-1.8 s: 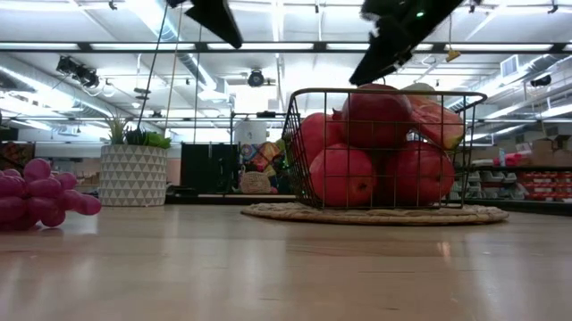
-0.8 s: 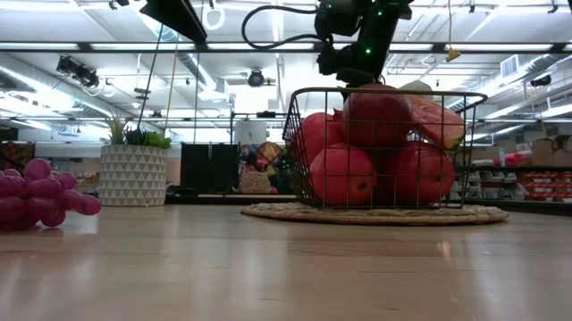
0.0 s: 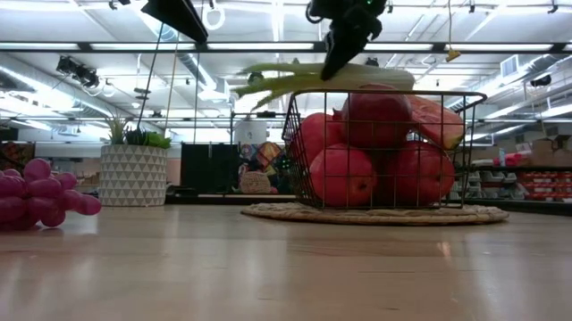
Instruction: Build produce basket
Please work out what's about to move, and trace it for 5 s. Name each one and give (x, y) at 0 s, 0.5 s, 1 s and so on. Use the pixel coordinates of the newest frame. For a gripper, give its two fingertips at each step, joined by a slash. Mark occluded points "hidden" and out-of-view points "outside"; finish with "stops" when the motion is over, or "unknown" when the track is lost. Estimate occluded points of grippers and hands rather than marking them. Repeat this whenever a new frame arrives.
green celery bunch: (327, 83) (299, 96) (308, 124) (311, 126) (313, 131) stops
robot's left gripper: (208, 39)/(206, 42) (208, 38)/(207, 41) (208, 38)/(207, 41) (208, 38)/(207, 41) (208, 38)/(207, 41) (209, 39)/(208, 42) (211, 38)/(210, 41) (173, 62)/(165, 57) (104, 119)/(67, 118) (28, 164)/outside (21, 202)/outside
robot's right gripper: (326, 79)/(324, 79) (306, 96)/(304, 95) (318, 121)/(315, 120) (322, 125)/(318, 123) (338, 110)/(328, 110) (379, 122)/(375, 121) (381, 124)/(378, 122) (388, 86)/(387, 86) (383, 34)/(383, 37) (388, 58)/(388, 60) (383, 53)/(384, 55)

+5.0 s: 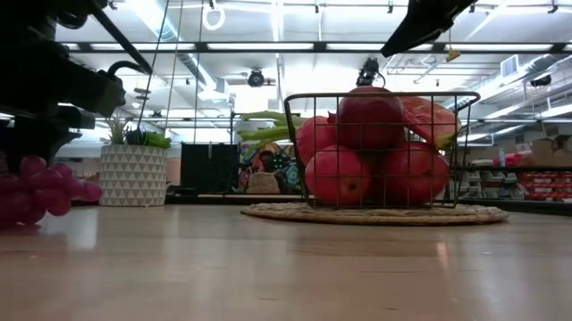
purple grape bunch: (32, 192) (77, 150) (122, 109) (166, 86) (203, 136) (241, 187) (248, 197) (247, 199) (242, 194) (228, 169) (244, 124)
robot's left gripper: (21, 202)/outside (25, 203)/outside (37, 156)/(11, 158) (180, 56)/(170, 47) (236, 3)/outside (225, 116)/(215, 98) (251, 167)/(253, 162) (247, 195)/(253, 198) (239, 195)/(240, 197) (225, 158)/(225, 158) (232, 64)/(225, 64)
robot's right gripper: (383, 53)/(384, 55) (383, 52)/(384, 55) (383, 52)/(384, 55) (396, 47)/(396, 50) (409, 33)/(408, 38) (414, 40)/(413, 45) stops

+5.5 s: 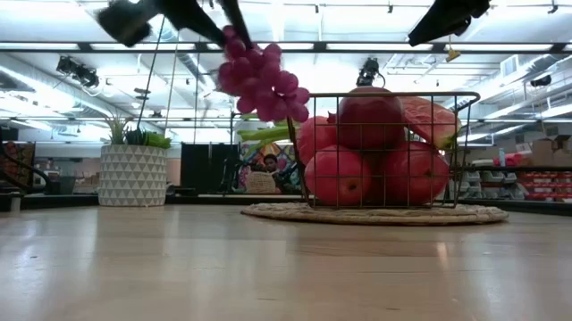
purple grape bunch: (261, 78) (293, 54) (313, 35) (351, 2) (336, 40) (338, 77) (338, 105) (331, 107) stops
robot's left gripper: (251, 53)/(242, 60) (284, 23)/(276, 33) outside/(297, 10) outside (330, 21)/(332, 23) (330, 63)/(333, 60) (334, 101)/(339, 98) (307, 62)/(319, 49) (268, 10)/outside (232, 0)/outside (190, 14)/(188, 3)
robot's right gripper: (411, 39)/(411, 44) (421, 35)/(420, 42) (433, 21)/(430, 30) (440, 27)/(436, 36) (444, 34)/(440, 42) (443, 31)/(439, 39) (441, 29)/(437, 37) (446, 35)/(442, 42) (460, 34)/(455, 39) (454, 13)/(454, 13) (474, 10)/(474, 10)

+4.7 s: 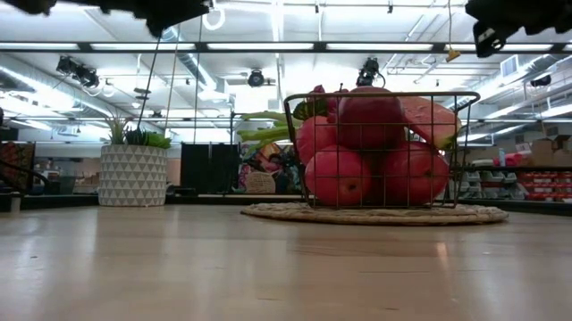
robot's left gripper: (215, 7)/outside (182, 22)/(180, 13) (180, 44)/(179, 39) (176, 65)/(175, 62) (149, 48)/(146, 44) (148, 57)/(144, 51) stops
robot's right gripper: (466, 10)/(465, 11) (469, 22)/(469, 22) (453, 33)/(453, 33) (447, 60)/(446, 62) stops

